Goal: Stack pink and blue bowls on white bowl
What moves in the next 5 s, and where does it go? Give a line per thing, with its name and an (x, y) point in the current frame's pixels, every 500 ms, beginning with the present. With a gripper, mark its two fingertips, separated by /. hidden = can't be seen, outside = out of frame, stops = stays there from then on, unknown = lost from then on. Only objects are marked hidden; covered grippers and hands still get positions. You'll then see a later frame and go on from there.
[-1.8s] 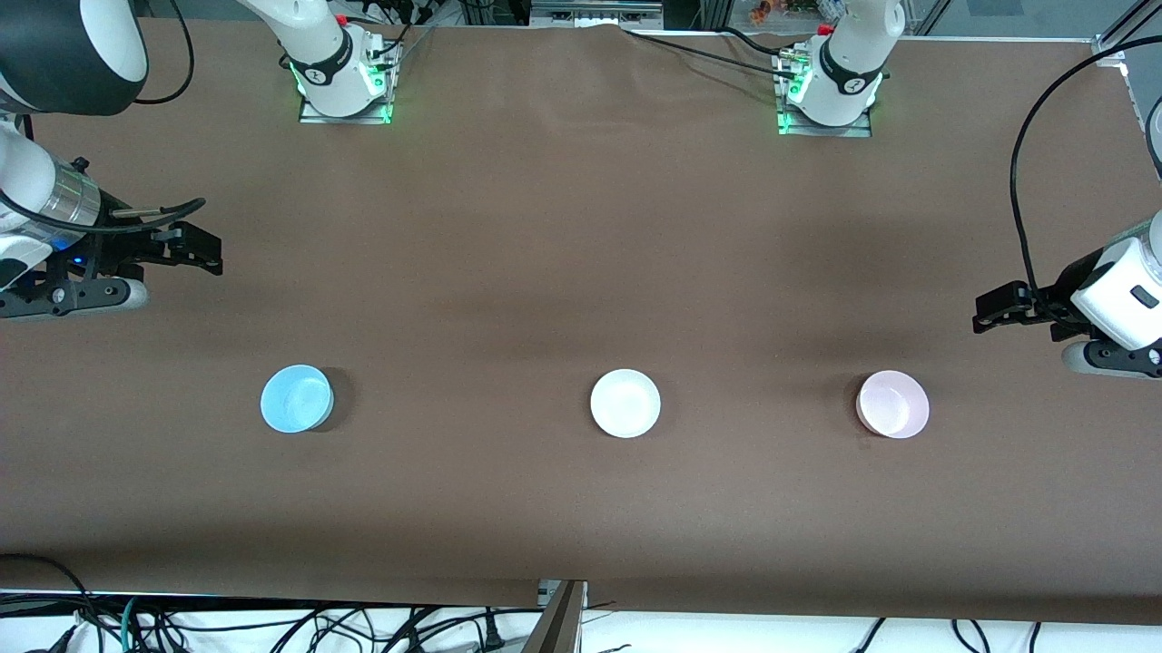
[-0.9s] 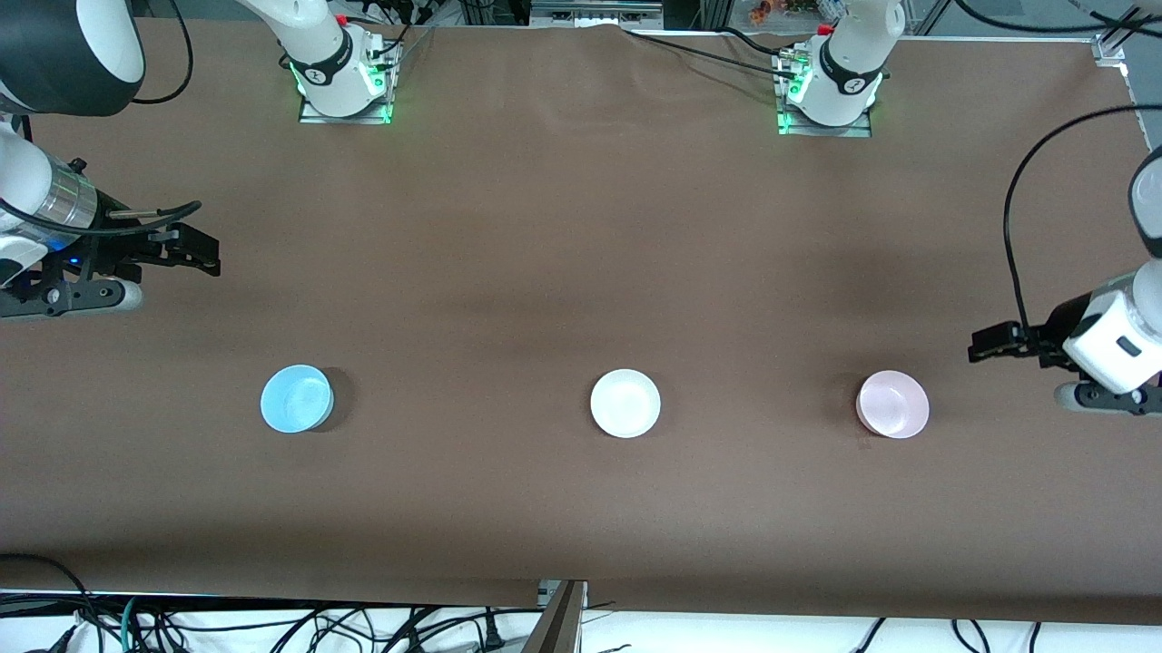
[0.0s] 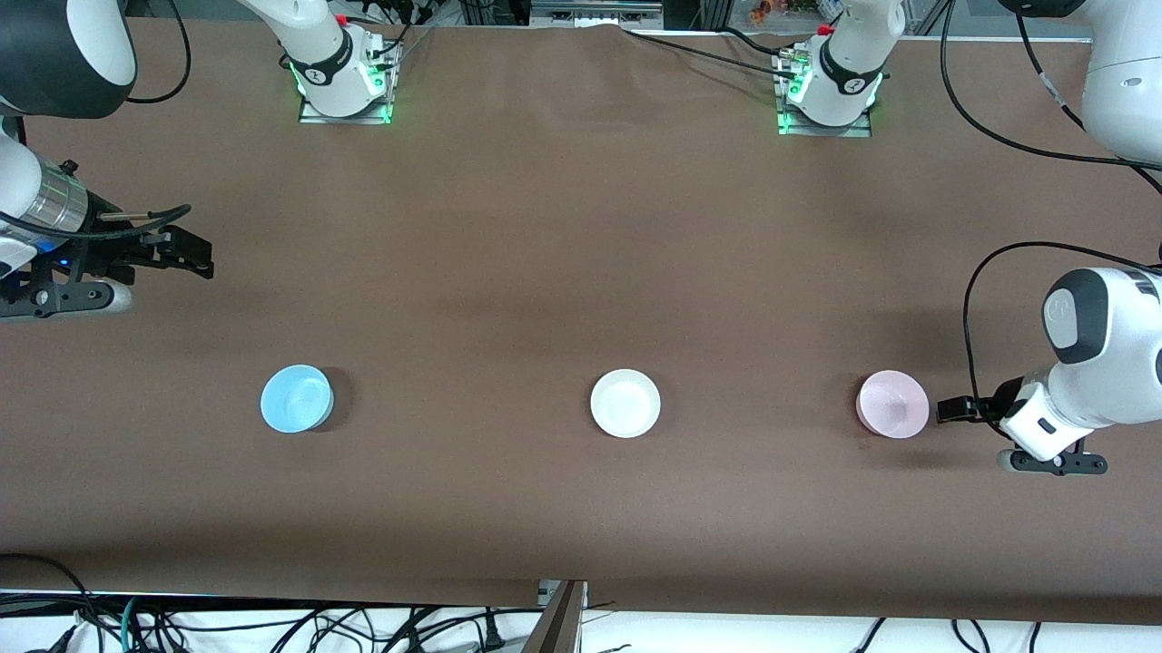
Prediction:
pink bowl: (893, 404) (893, 404) (893, 404) (893, 404) (893, 404) (894, 402) (892, 396) (877, 401) (823, 406) (747, 400) (666, 386)
robot's left gripper: (940, 417)/(993, 419) (928, 408)/(979, 410) (914, 399)/(966, 399) (915, 394)/(962, 392) (908, 393)/(946, 391) (912, 392)/(929, 391) (917, 393)/(918, 393) (905, 396)/(907, 396) (853, 402)/(854, 402) (775, 387)/(776, 386) (685, 368)/(686, 367)
robot's right gripper: (134, 278)/(206, 273) (125, 279)/(197, 275) (128, 281)/(199, 277) (125, 283)/(197, 280) (124, 286)/(196, 282) (120, 287)/(192, 283) (114, 289)/(186, 287) (120, 294)/(189, 292) (151, 320)/(217, 317) (196, 376)/(255, 373) (216, 416)/(270, 412)

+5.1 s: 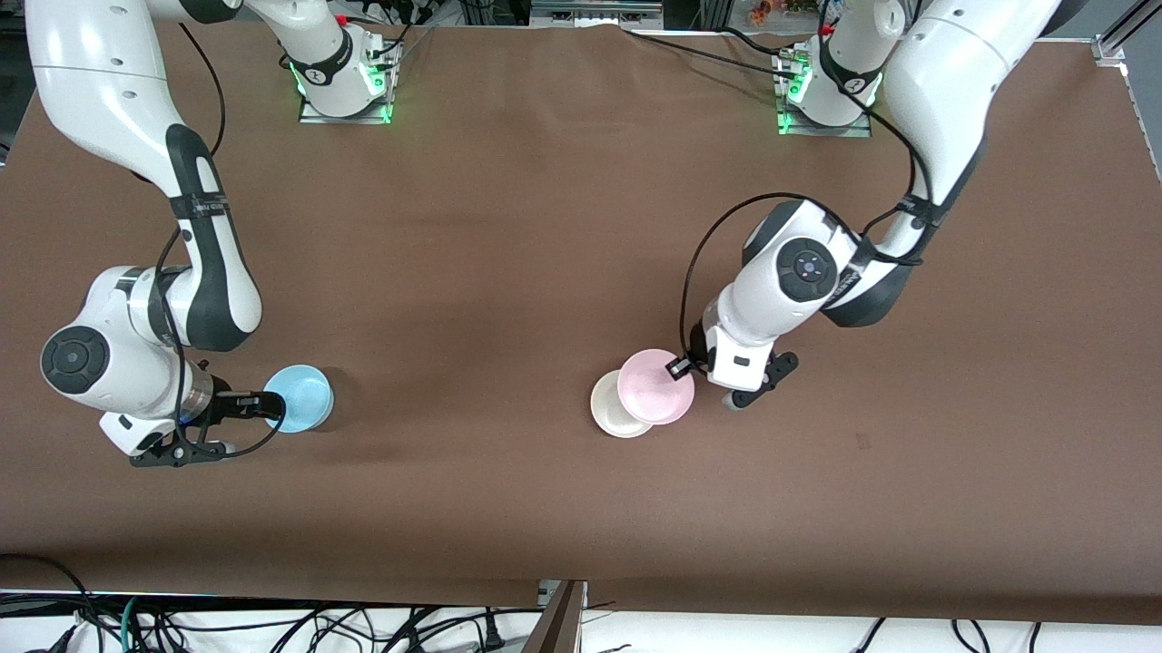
pink bowl: (655, 386) (633, 394) (629, 400) stops
blue bowl: (296, 399) (296, 399) (298, 399) (304, 399) (304, 400) (303, 401) (314, 396) (333, 391) (375, 385) (498, 372) (586, 380)
robot's left gripper: (677, 370)/(678, 369) (655, 375)/(656, 374) (651, 380)/(652, 379) (646, 381)/(648, 379) (641, 388)/(654, 377) (648, 389)/(648, 389) (652, 390)/(652, 390) (652, 404)/(652, 403) (683, 414)/(684, 414) (757, 417)/(758, 416) (893, 427)/(894, 426)
robot's right gripper: (220, 419)/(273, 415) (238, 417)/(286, 413) (255, 404)/(290, 402) (268, 403)/(281, 402) (273, 404)/(275, 404) (263, 403)/(265, 403) (279, 397)/(281, 397) (296, 390)/(298, 390) (338, 382)/(340, 382) (466, 358)/(467, 359) (565, 362)/(566, 363)

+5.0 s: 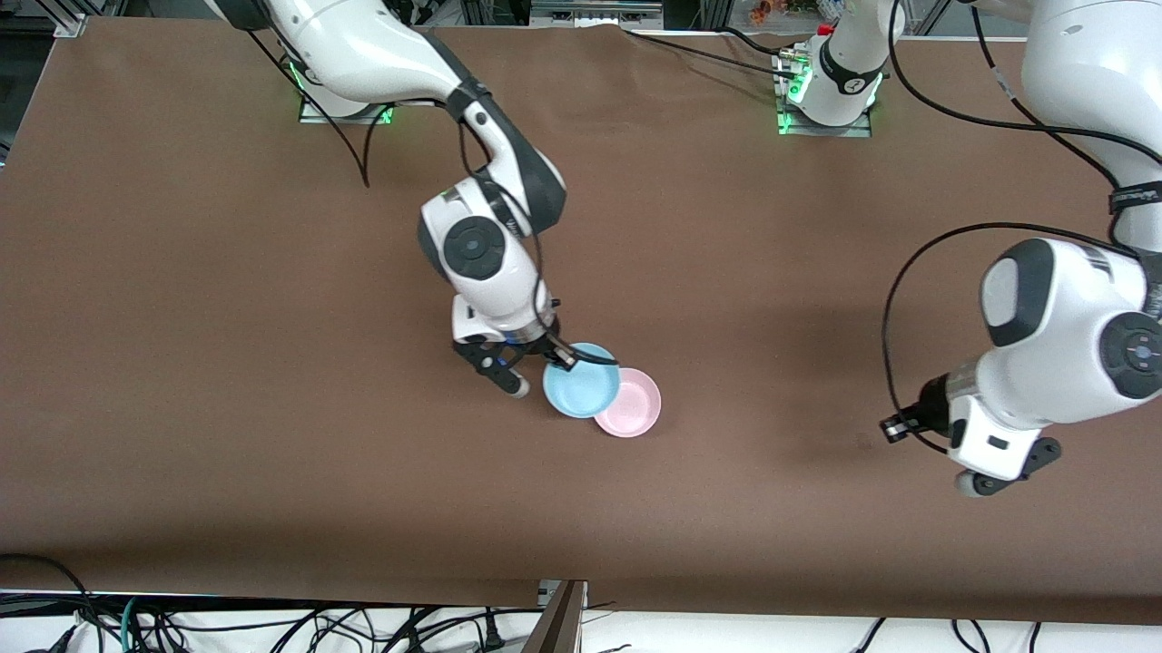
blue bowl: (581, 379) (632, 385) (629, 387) (627, 390) stops
robot's left gripper: (886, 426)/(887, 426) (924, 424)/(927, 423) (931, 420)/(936, 419) (936, 418)/(942, 417) (955, 408)/(963, 407) (949, 379)/(959, 378) (940, 343)/(963, 341) (928, 341)/(982, 334) (926, 355)/(985, 349) (927, 381)/(986, 374) (922, 386)/(982, 380)
robot's right gripper: (556, 361)/(558, 362) (607, 366)/(608, 366) (604, 367)/(605, 368) (602, 368)/(603, 369) (596, 374)/(598, 375) (598, 375)/(599, 376) (599, 375)/(604, 378) (573, 369)/(606, 395) (443, 351)/(494, 379) (241, 279)/(305, 290) (194, 219)/(263, 222)

